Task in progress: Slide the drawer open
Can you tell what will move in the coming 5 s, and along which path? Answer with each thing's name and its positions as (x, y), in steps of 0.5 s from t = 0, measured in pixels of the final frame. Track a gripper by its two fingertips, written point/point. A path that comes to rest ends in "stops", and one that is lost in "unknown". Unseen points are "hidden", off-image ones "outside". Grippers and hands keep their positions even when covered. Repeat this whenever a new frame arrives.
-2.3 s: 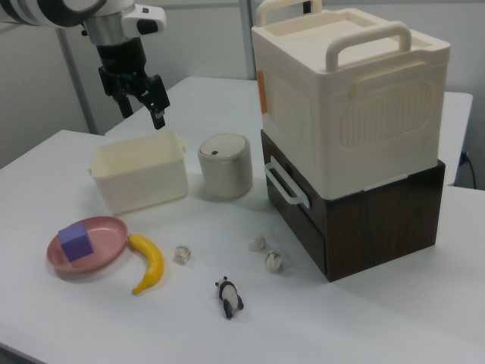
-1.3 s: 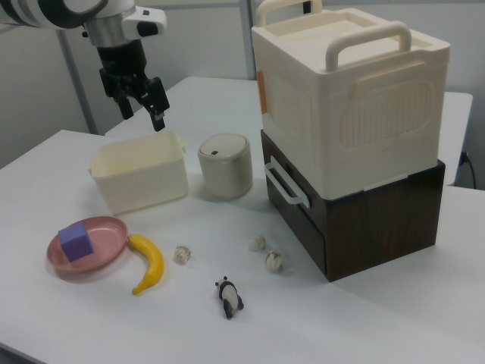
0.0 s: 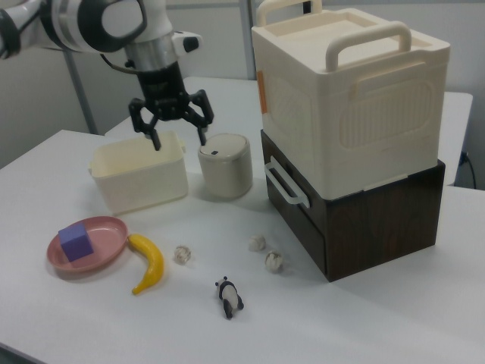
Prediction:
gripper: (203, 144)/(161, 149) (227, 151)/(187, 160) (244, 157)/(206, 167) (263, 169)/(225, 179) (275, 175)/(238, 186) (283, 182)/(247, 193) (286, 186)/(250, 198) (286, 188)/(250, 199) (286, 188)/(249, 199) (282, 191)/(246, 202) (280, 192)/(244, 203)

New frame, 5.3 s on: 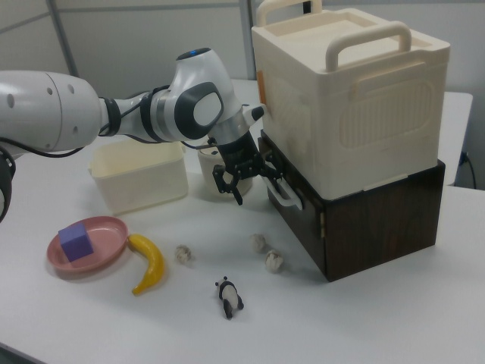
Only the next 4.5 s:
dark wooden drawer with white handle: (308, 186) (301, 188) (293, 190) (289, 192) (284, 193) stops
gripper: (279, 193)/(243, 203) (269, 195)/(233, 205) (260, 193)/(224, 202) (250, 194)/(213, 204) (247, 190)/(210, 199) (212, 164)/(173, 167) (173, 141)/(138, 139) (158, 141)/(126, 136) (166, 143)/(135, 137) (168, 142)/(137, 136)

